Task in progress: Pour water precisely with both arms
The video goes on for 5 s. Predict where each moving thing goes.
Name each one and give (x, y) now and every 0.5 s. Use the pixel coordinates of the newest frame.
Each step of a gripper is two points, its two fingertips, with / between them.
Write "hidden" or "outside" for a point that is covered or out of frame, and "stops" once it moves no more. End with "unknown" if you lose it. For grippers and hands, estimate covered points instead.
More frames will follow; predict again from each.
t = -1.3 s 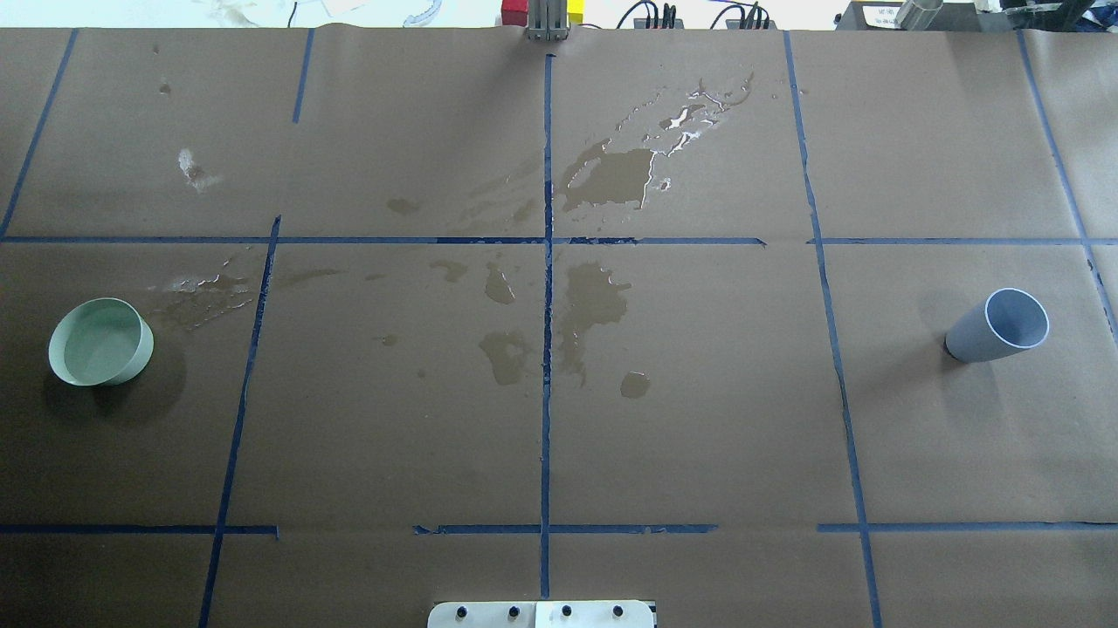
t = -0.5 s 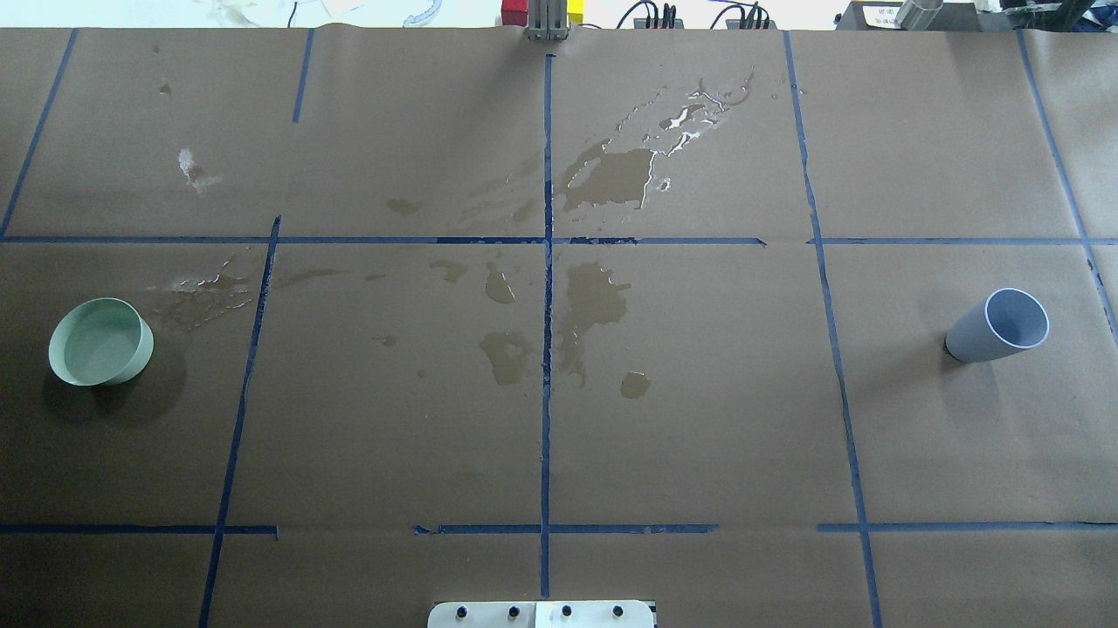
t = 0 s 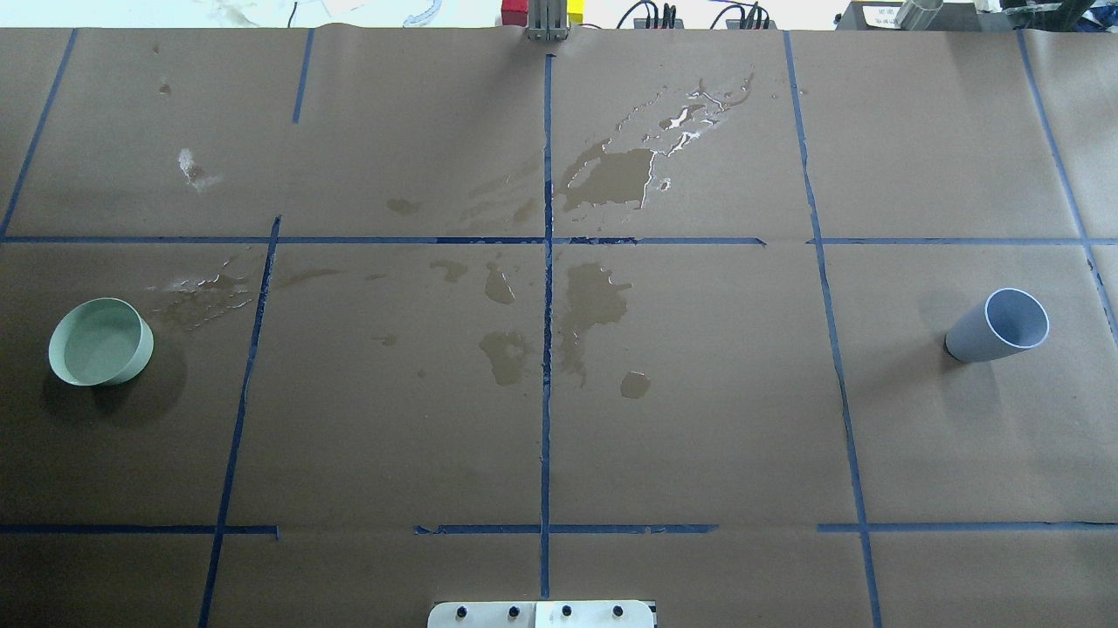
pale green bowl: (101, 342) (101, 342) (101, 342) (101, 342) (101, 342) (101, 342) (101, 342) (102, 341) (115, 328) (172, 299) (289, 301)
robot's left gripper: outside outside outside outside outside (4, 323)/(63, 325) (39, 335)/(78, 337) (55, 337)/(72, 338) (74, 329)/(75, 329) (131, 294)/(132, 295) (259, 299)/(260, 299)

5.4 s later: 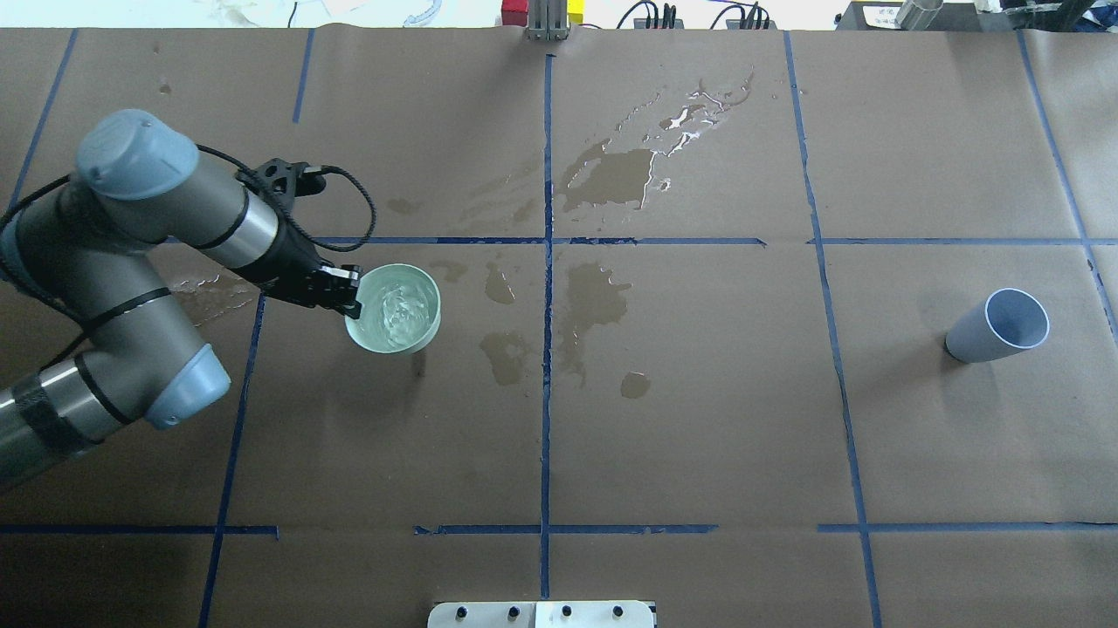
pale green bowl: (393, 309) (459, 322) (525, 335) (553, 337) (556, 333) stops
robot's left gripper: (354, 312)/(356, 312) (441, 334)/(443, 334) (499, 342)/(500, 342) (512, 336)/(513, 336) (514, 333)/(515, 333) (503, 332)/(511, 332) (476, 328)/(527, 327) (453, 315)/(514, 313) (407, 318)/(473, 312) (378, 320)/(443, 313) (375, 314)/(441, 308)
robot's right gripper: outside outside outside outside outside outside outside outside (1073, 349)/outside (1036, 376)/(1093, 358) (992, 388)/(1054, 374)

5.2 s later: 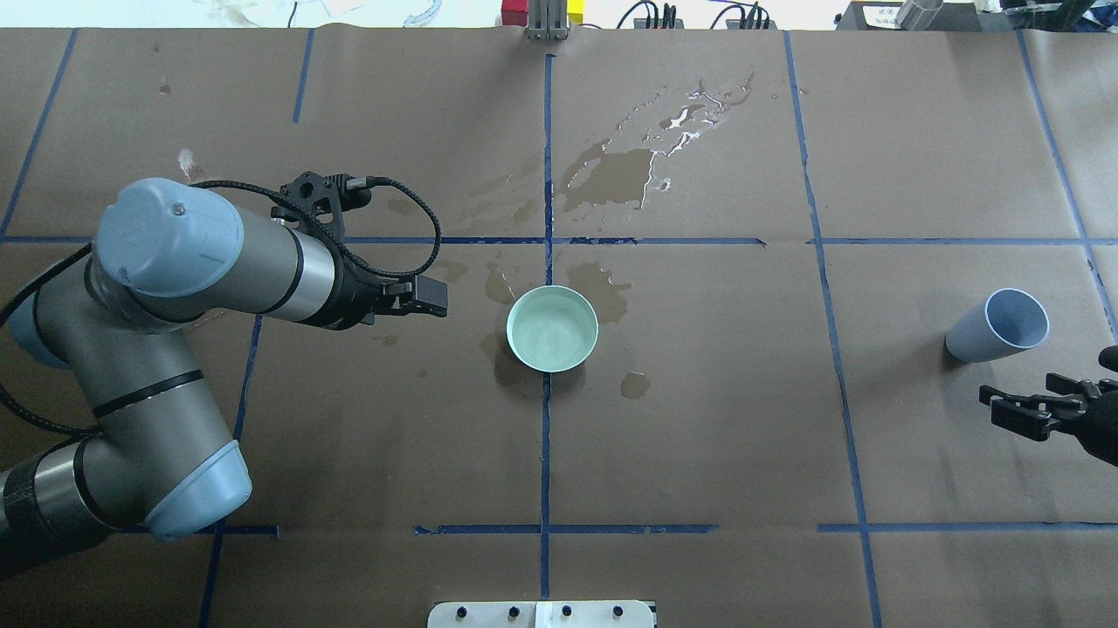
robot's right gripper: (982, 393)/(1045, 382) (983, 377)/(1049, 367) (991, 362)/(1060, 354) (991, 354)/(1059, 347) (975, 345)/(1043, 339) (960, 344)/(1028, 339) (953, 347)/(1020, 340) (945, 346)/(1012, 337) (950, 345)/(1017, 336) (956, 337)/(1024, 328) (953, 333)/(1020, 324)

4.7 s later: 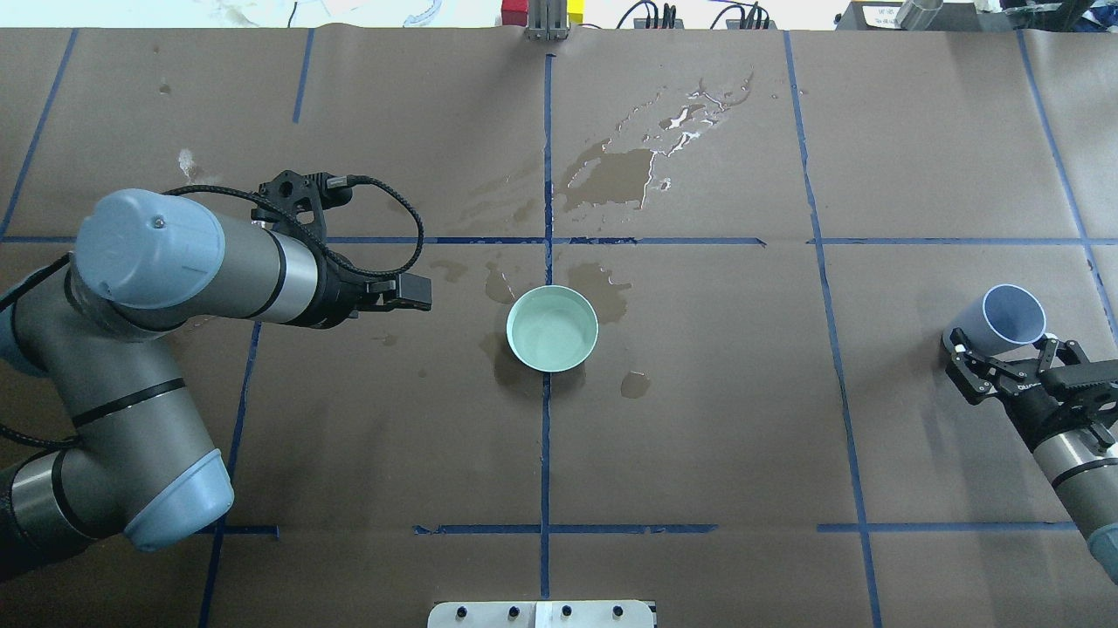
tall blue cup: (997, 323) (969, 309) (941, 295) (913, 281) (823, 259) (736, 255) (669, 269) (637, 262) (624, 270) (623, 282) (621, 287)
robot's left gripper: (359, 308)/(425, 301) (359, 308)/(425, 301) (359, 308)/(425, 300) (357, 309)/(423, 300) (338, 317)/(404, 309) (332, 320)/(398, 312) stops
robot's right gripper: (956, 334)/(1023, 326) (949, 331)/(1014, 322) (941, 318)/(996, 309) (868, 287)/(922, 274) (781, 270)/(834, 253) (701, 267)/(754, 249) (641, 282)/(692, 259) (621, 273)/(668, 247) (617, 280)/(651, 250) (617, 290)/(636, 257) (622, 295)/(624, 263)

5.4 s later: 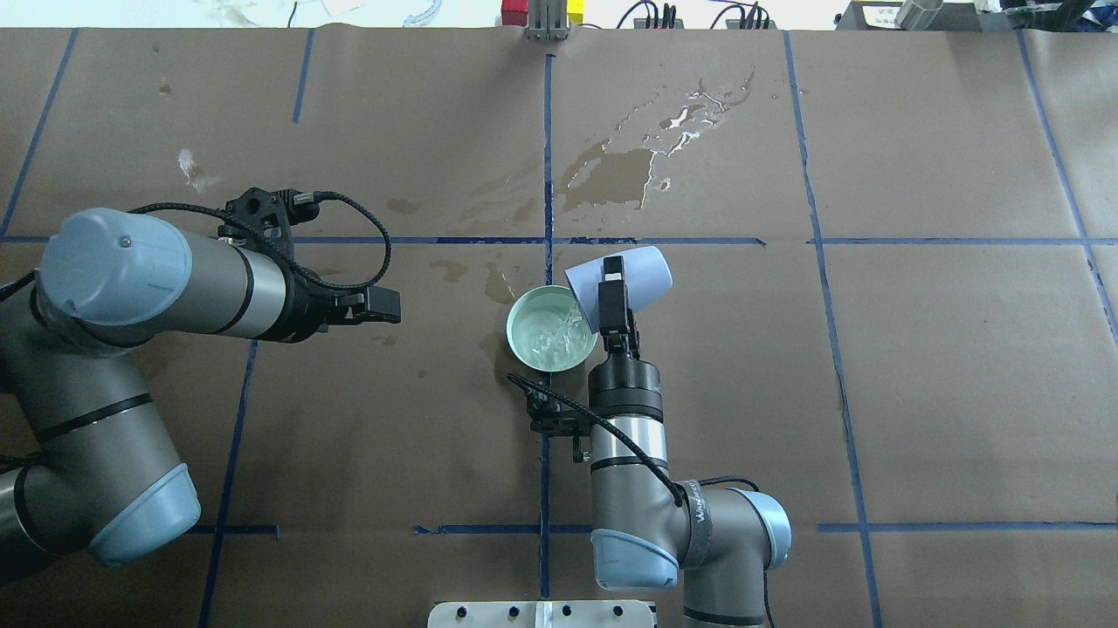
tall blue cup: (618, 284) (617, 283) (612, 274) (609, 272) (628, 271) (717, 284) (859, 310) (941, 321) (1023, 332) stops
robot's right gripper: (624, 292)/(615, 261) (626, 290)/(609, 260) (621, 283)/(605, 252) (605, 280)/(616, 245) (606, 274)/(653, 246) (678, 290)/(737, 273) (826, 314)/(884, 301) (959, 329)/(1012, 323) (985, 335)/(1039, 329) (974, 341)/(1027, 335) (974, 344)/(1027, 337)

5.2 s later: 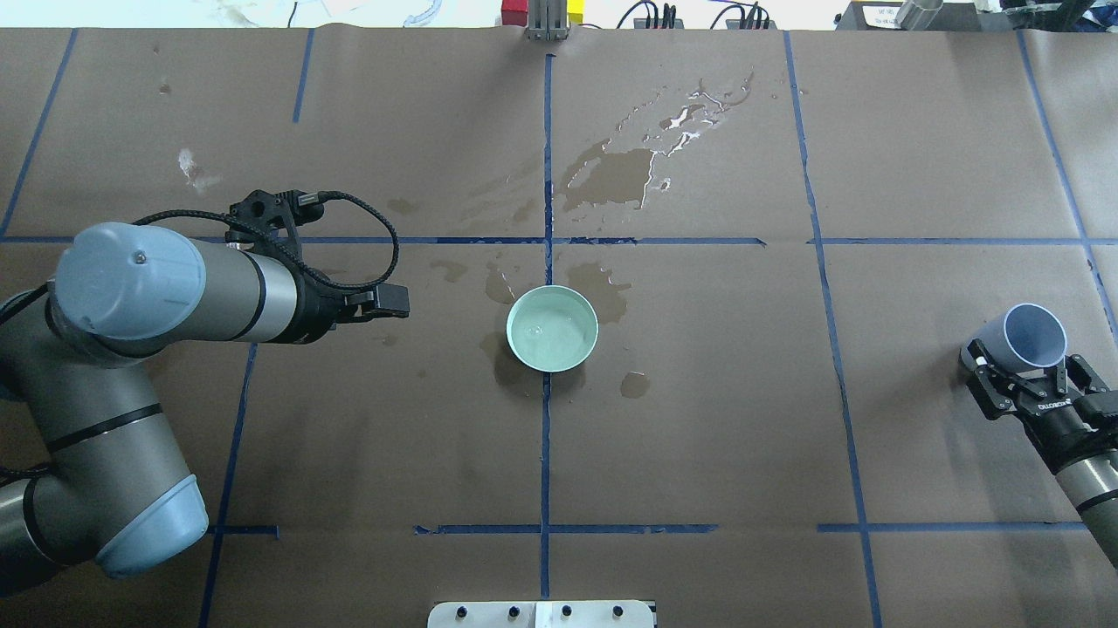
robot's left gripper: (337, 319)/(402, 308) (337, 318)/(403, 307) (338, 318)/(404, 307) (340, 320)/(406, 309) (345, 325)/(411, 315) (386, 344)/(451, 332) (429, 341)/(493, 326) (440, 341)/(504, 324) (484, 335)/(533, 318) (495, 344)/(524, 334) (505, 346)/(506, 345)
robot's right gripper: (974, 345)/(1027, 338) (972, 350)/(1037, 340) (980, 347)/(1044, 337) (997, 341)/(1062, 330) (1025, 333)/(1092, 321) (1051, 303)/(1116, 289) (1092, 254)/outside outside outside outside outside

